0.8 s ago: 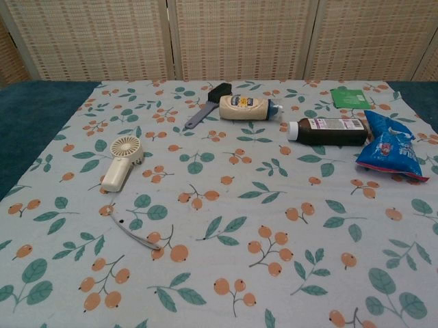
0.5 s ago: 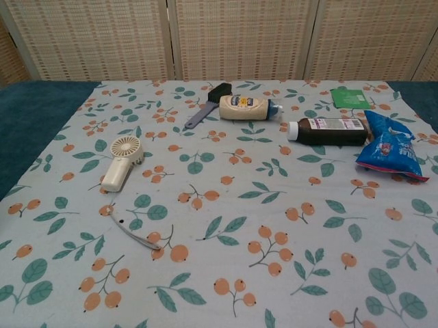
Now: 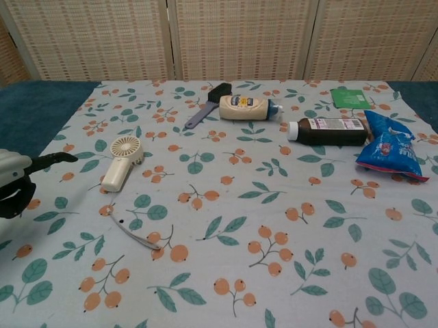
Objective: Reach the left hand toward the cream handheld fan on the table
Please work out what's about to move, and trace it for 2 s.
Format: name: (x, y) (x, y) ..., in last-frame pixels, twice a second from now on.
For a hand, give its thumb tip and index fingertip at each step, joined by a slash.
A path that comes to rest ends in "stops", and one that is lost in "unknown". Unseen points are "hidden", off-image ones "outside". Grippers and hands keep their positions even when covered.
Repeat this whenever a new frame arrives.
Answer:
left robot hand: (32, 185)/(77, 159) (70, 171)/(108, 148) (84, 174)/(122, 152) (83, 179)/(120, 158) (82, 183)/(121, 160)

